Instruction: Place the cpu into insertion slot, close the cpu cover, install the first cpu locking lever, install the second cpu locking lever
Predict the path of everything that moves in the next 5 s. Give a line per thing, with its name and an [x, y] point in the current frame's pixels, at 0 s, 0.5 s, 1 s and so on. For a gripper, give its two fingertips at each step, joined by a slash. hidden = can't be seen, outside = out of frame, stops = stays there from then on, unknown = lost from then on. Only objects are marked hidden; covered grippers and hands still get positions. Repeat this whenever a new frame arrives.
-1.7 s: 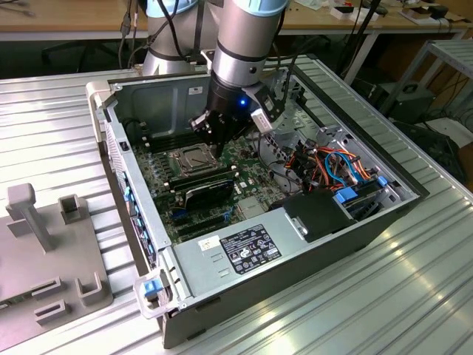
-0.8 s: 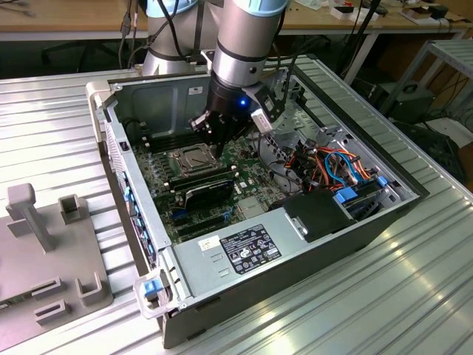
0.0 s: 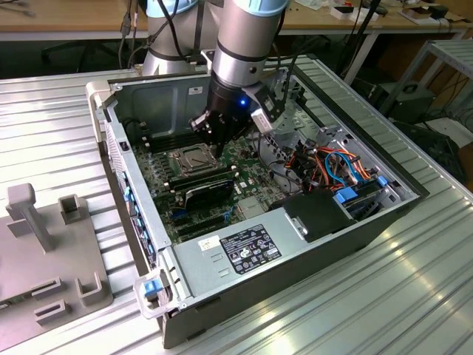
metal cpu locking lever: [211, 157] [208, 159] [205, 161] [203, 163] [201, 164] stops
gripper: [217, 153]/[217, 153] [218, 155]/[218, 155] [218, 156]/[218, 156] [207, 159]/[207, 159] [201, 162]/[201, 162] [201, 162]/[201, 162] [201, 162]/[201, 162] stops

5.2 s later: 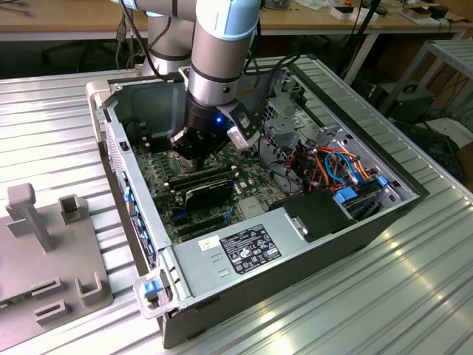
gripper: [199, 165]/[199, 165] [199, 166]/[198, 166] [199, 166]/[198, 166] [199, 166]/[198, 166] [199, 167]/[198, 167] [198, 167]/[198, 167] [197, 167]/[197, 167] [196, 167]/[196, 167] [193, 168]/[193, 168] [190, 168]/[190, 168] [187, 169]/[187, 169]

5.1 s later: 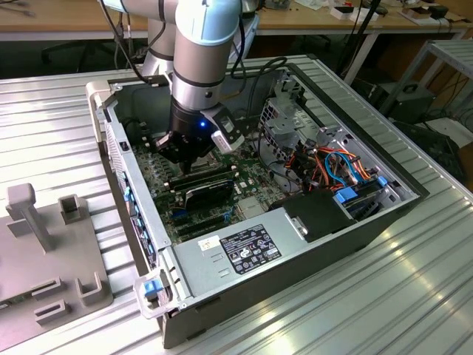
gripper: [187, 169]/[186, 169] [185, 169]/[185, 169] [185, 168]/[185, 168] [185, 166]/[184, 166] [186, 161]/[186, 161] [189, 157]/[189, 158] [197, 155]/[196, 155] [204, 153]/[204, 153] [207, 154]/[207, 154] stops

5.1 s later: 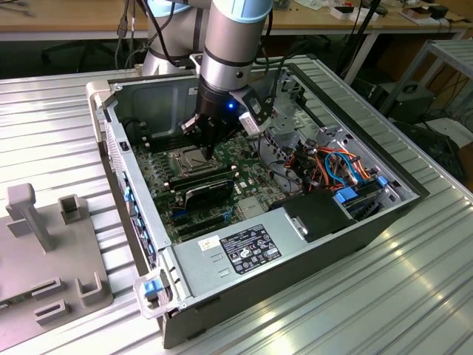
gripper: [208, 155]/[208, 155] [208, 155]/[207, 155] [209, 157]/[209, 157] [207, 160]/[207, 160] [202, 162]/[202, 162] [195, 165]/[195, 165] [190, 168]/[189, 168] [187, 170]/[187, 170] stops

